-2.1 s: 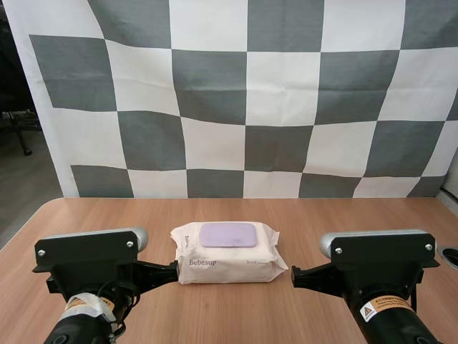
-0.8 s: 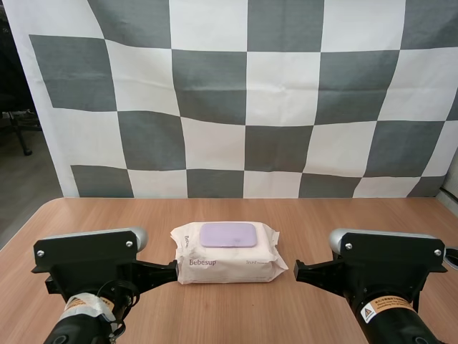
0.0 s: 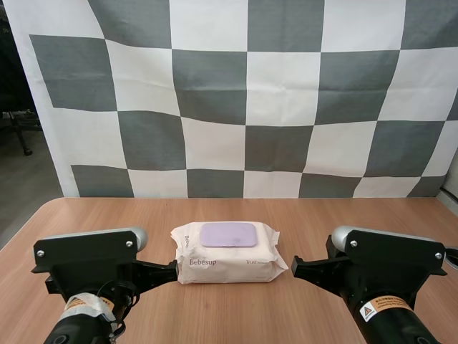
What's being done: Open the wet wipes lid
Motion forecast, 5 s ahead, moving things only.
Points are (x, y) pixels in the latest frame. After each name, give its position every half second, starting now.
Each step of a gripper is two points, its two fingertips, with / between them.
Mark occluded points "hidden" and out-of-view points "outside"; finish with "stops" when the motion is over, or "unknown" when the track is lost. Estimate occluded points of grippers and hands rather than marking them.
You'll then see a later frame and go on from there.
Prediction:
robot's left gripper: (133, 245)/(133, 245) (125, 219)/(125, 219) (84, 117)/(84, 117) outside (108, 64)/(108, 64) (119, 211)/(119, 211) (169, 243)/(169, 243) (188, 241)/(188, 241) (172, 242)/(172, 242) (185, 246)/(185, 246) (177, 254)/(177, 255)
robot's right gripper: (336, 243)/(336, 243) (345, 221)/(345, 221) (357, 138)/(357, 138) (394, 5)/(394, 5) (365, 55)/(365, 55) (343, 193)/(343, 193) (340, 186)/(340, 186) (340, 189)/(340, 189) stops

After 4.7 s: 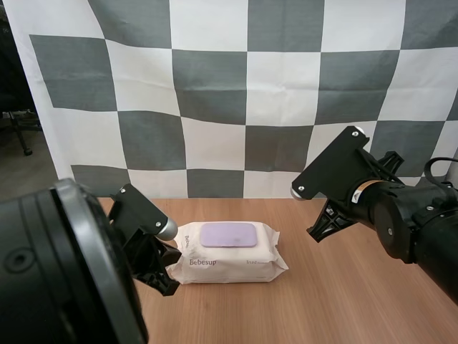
wet wipes pack: (228, 253) (228, 253) (228, 253) (228, 253) (228, 253) (228, 253) (230, 254) (236, 258) (239, 261) stops
robot's left gripper: (177, 257)/(177, 257) (171, 246)/(178, 252) (177, 252)/(185, 260) (183, 246)/(196, 259) (181, 245)/(195, 257) (193, 252)/(205, 265) (195, 259)/(196, 261) (209, 270)/(209, 271) (213, 271)/(213, 271) stops
robot's right gripper: (338, 190)/(338, 190) (338, 190)/(338, 190) (338, 191)/(338, 191) (339, 193)/(339, 193) (339, 193)/(339, 193) (339, 193)/(339, 193) (339, 193)/(339, 193) (330, 198)/(330, 198) (276, 255)/(276, 255) (257, 269)/(257, 266) (256, 256)/(257, 247)

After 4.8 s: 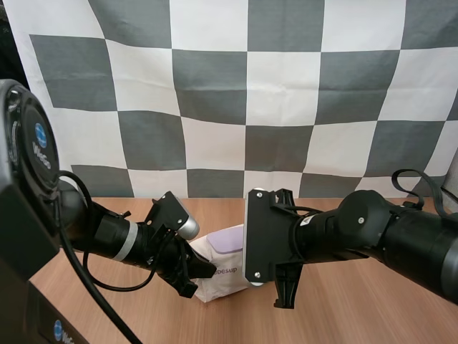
robot's right gripper: (256, 255)/(256, 246) (254, 255)/(255, 241) (247, 251)/(250, 237) (247, 260)/(250, 242) (254, 268)/(255, 250) (249, 251)/(252, 234) (246, 255)/(249, 238) (246, 254)/(249, 239) (245, 246)/(246, 243) (246, 227)/(247, 226) (236, 212)/(236, 212)

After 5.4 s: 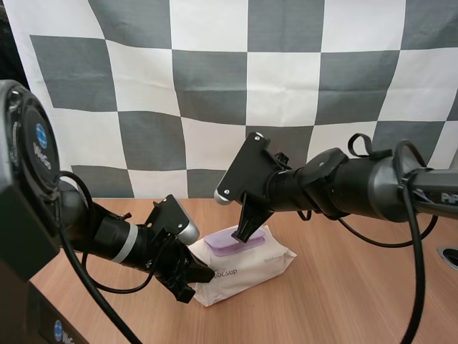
purple flip lid: (234, 236) (234, 236) (234, 236) (233, 236) (230, 230) (226, 223) (223, 216) (220, 218) (220, 218) (224, 216) (226, 215)
robot's left gripper: (210, 276)/(211, 276) (210, 276)/(211, 276) (211, 276)/(211, 276) (211, 276)/(211, 276) (211, 277)/(211, 277) (211, 277)/(211, 277) (210, 277)/(210, 277) (208, 276)/(208, 276) (203, 273)/(203, 274) (169, 225)/(191, 250) (108, 142)/(151, 155)
robot's right gripper: (240, 199)/(240, 199) (243, 246)/(243, 246) (259, 258)/(259, 258) (253, 245)/(253, 245) (247, 238)/(247, 238) (239, 206)/(239, 206) (235, 210)/(235, 210) (230, 205)/(230, 205) (229, 201)/(229, 201) (227, 186)/(246, 159) (266, 115)/(301, 91)

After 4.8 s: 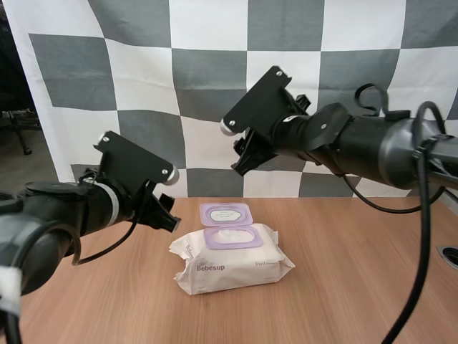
robot's left gripper: (136, 179)/(169, 197) (84, 107)/(138, 111) (53, 139)/(119, 139) (72, 177)/(129, 186) (113, 183)/(164, 194) (73, 205)/(126, 200) (55, 217)/(105, 200) (67, 220)/(116, 205) (94, 247)/(139, 234) (77, 254)/(125, 243) (78, 254)/(126, 243)
robot's right gripper: (241, 142)/(268, 116) (296, 98)/(342, 76) (335, 133)/(397, 109) (336, 201)/(388, 185) (335, 201)/(387, 185) (338, 198)/(391, 182) (338, 197)/(393, 180) (342, 193)/(399, 177) (340, 189)/(398, 172) (340, 189)/(398, 172) (335, 202)/(389, 186)

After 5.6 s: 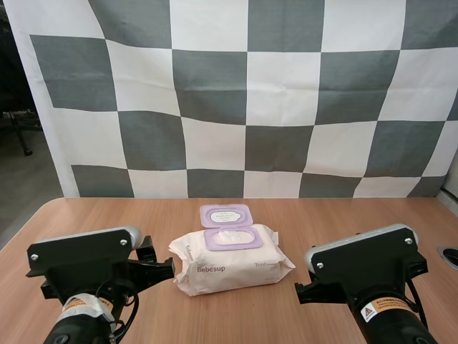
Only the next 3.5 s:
robot's left gripper: (108, 250)/(152, 244) (112, 246)/(157, 244) (112, 246)/(157, 244) (112, 246)/(157, 244) (136, 246)/(137, 246) stops
robot's right gripper: (319, 252)/(364, 242) (319, 244)/(364, 248) (334, 246)/(351, 247) (341, 246)/(341, 246) stops

